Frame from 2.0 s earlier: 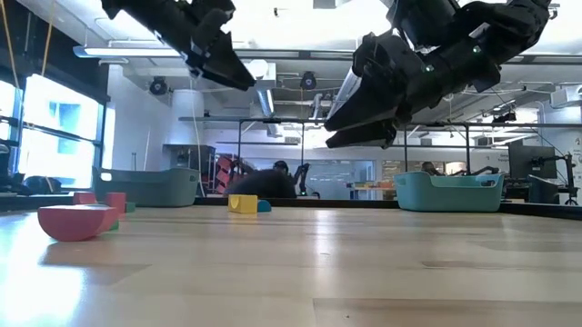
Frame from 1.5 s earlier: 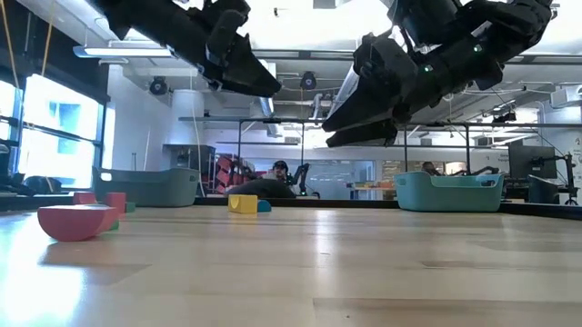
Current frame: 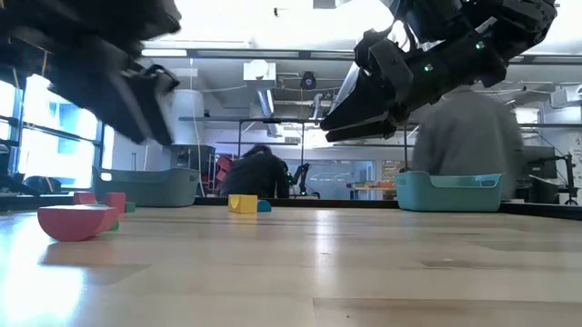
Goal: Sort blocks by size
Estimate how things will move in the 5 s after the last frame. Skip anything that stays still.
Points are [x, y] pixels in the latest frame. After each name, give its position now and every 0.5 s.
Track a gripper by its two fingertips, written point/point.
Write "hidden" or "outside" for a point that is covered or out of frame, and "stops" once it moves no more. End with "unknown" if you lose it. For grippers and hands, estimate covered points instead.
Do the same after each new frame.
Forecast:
red half-round block: [77, 223] [77, 223] [77, 223] [33, 188] hidden hidden hidden hidden hidden hidden hidden
short green rectangular block: [98, 218] [98, 218] [100, 218] [131, 213] [151, 210] stops
robot's left gripper: [171, 142]/[147, 139] [116, 156]/[72, 145] [110, 226]/[80, 231] [75, 236]/[55, 238] outside outside outside outside [149, 33]/[150, 26] [160, 131]/[170, 136] [113, 155]/[123, 165]
robot's right gripper: [321, 128]/[326, 138] [319, 126]/[325, 136] [319, 126]/[325, 136] [319, 126]/[325, 136] [320, 127]/[325, 137] [316, 142]/[321, 150] [311, 133]/[316, 144] [311, 133]/[316, 144] [312, 128]/[316, 141] [304, 102]/[307, 118] [303, 103]/[308, 119]

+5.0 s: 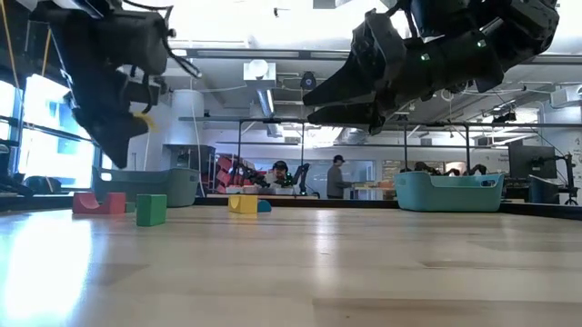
robot's left gripper: [113, 155]/[123, 165] [153, 111]/[166, 120] [226, 83]/[234, 85] [233, 90]/[240, 92] [237, 83]/[242, 88] [247, 52]/[253, 55] [244, 49]/[246, 50] [248, 68]/[250, 69] [242, 86]/[246, 88] [226, 103]/[231, 106] [124, 148]/[134, 153]
robot's right gripper: [303, 103]/[308, 119] [295, 84]/[302, 97] [303, 110]/[313, 116] [306, 116]/[315, 122] [303, 103]/[311, 107] [307, 109]/[316, 111] [323, 84]/[332, 87] [351, 45]/[352, 50] [330, 72]/[331, 76] [325, 80]/[327, 85] [325, 84]/[328, 89]

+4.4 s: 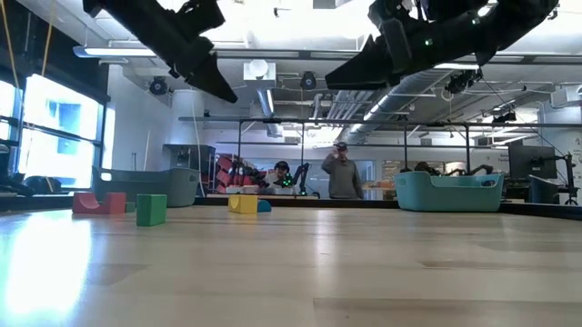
red arch block: [99, 203] [99, 203] [99, 203] [106, 202] [118, 199] [199, 129] [258, 42] [269, 36] [274, 52] hidden hidden
robot's left gripper: [231, 97]/[236, 100] [145, 143]/[152, 148] [82, 176]/[103, 179] [105, 200]/[128, 197] [115, 205]/[120, 205] [212, 117]/[213, 116] [265, 12]/[265, 11] [268, 17]/[269, 16] [272, 32]/[273, 27] [271, 42]/[273, 29] [270, 55]/[271, 43]
robot's right gripper: [325, 81]/[327, 86] [325, 83]/[328, 88] [328, 91]/[330, 96] [329, 92]/[330, 96] [328, 91]/[330, 96] [322, 90]/[319, 91] [274, 68]/[283, 61] [261, 48]/[274, 36] [262, 59]/[269, 52] [395, 63]/[393, 70] outside

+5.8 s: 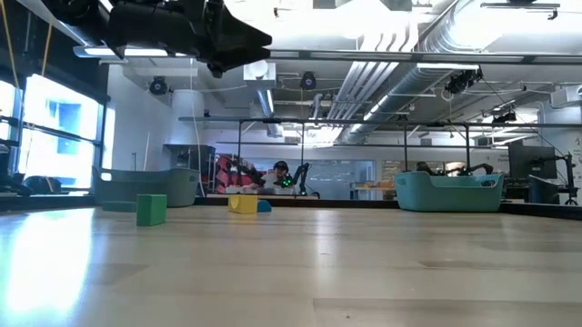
long flat green block: [118, 206] [118, 206] [118, 206] [118, 206] [118, 206] [129, 207] [188, 212] [246, 219] [246, 219] [246, 219] [267, 181]
robot's left gripper: [271, 52]/[272, 41] [270, 55]/[272, 43] [264, 75]/[267, 64] [184, 123]/[185, 123] [126, 167]/[127, 172] [121, 203]/[127, 208] [196, 175]/[198, 173] [254, 164]/[241, 161] [255, 214]/[237, 217] [244, 230]/[231, 236] [276, 178]/[275, 180]
robot's right gripper: outside [515, 44]/[526, 61] [339, 85]/[346, 95] [332, 74]/[338, 88] [341, 99]/[347, 110] [342, 102]/[349, 113] [343, 104]/[350, 115] [345, 109]/[351, 119] [343, 135]/[351, 145] [331, 138]/[336, 143] [310, 158]/[312, 161]

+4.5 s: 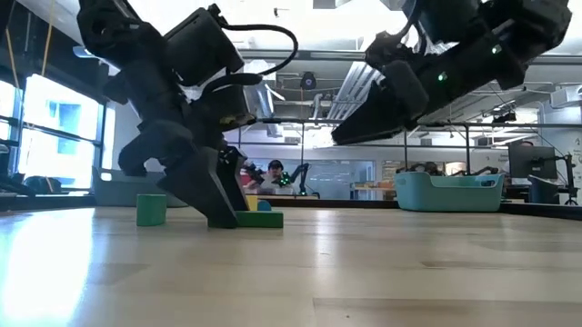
long flat green block: [246, 219] [267, 181] [289, 143] [296, 130] [329, 130] [430, 154] hidden hidden hidden hidden hidden
robot's left gripper: [244, 230]/[231, 236] [276, 178]/[275, 180] [297, 132]/[296, 132] [297, 133]/[296, 132] [293, 140]/[293, 139] [296, 135]/[298, 132] [296, 135]/[298, 133] [296, 136]/[298, 133] [296, 135]/[298, 133] [295, 135]/[298, 133] [280, 112]/[287, 110]
robot's right gripper: [331, 138]/[336, 143] [310, 158]/[312, 161] [297, 142]/[301, 142] [297, 147]/[298, 144] [324, 146]/[324, 143] [437, 163]/[443, 162] [438, 182]/[446, 181] [435, 183]/[444, 181] [439, 148]/[447, 144] [425, 149]/[433, 146] [364, 137]/[372, 143]

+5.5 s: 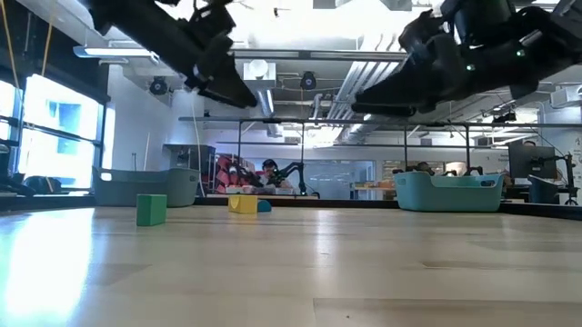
yellow arch block: [243, 203] [243, 203] [243, 203] [262, 198] [304, 93] [314, 44] [311, 44] [357, 58] hidden hidden hidden
robot's left gripper: [246, 106]/[255, 105] [255, 161]/[265, 162] [248, 196]/[258, 205] [268, 198]/[268, 198] [313, 60]/[313, 59] [315, 24]/[315, 23] [315, 31]/[315, 21] [315, 50]/[316, 24] [314, 60]/[315, 39] [313, 67]/[314, 48] [313, 67]/[314, 48]
robot's right gripper: [354, 99]/[351, 108] [357, 138]/[355, 150] [351, 145]/[349, 156] [360, 162]/[354, 163] [323, 95]/[334, 84] [307, 58]/[320, 52] [308, 57]/[314, 54] [356, 70]/[359, 70] outside outside outside

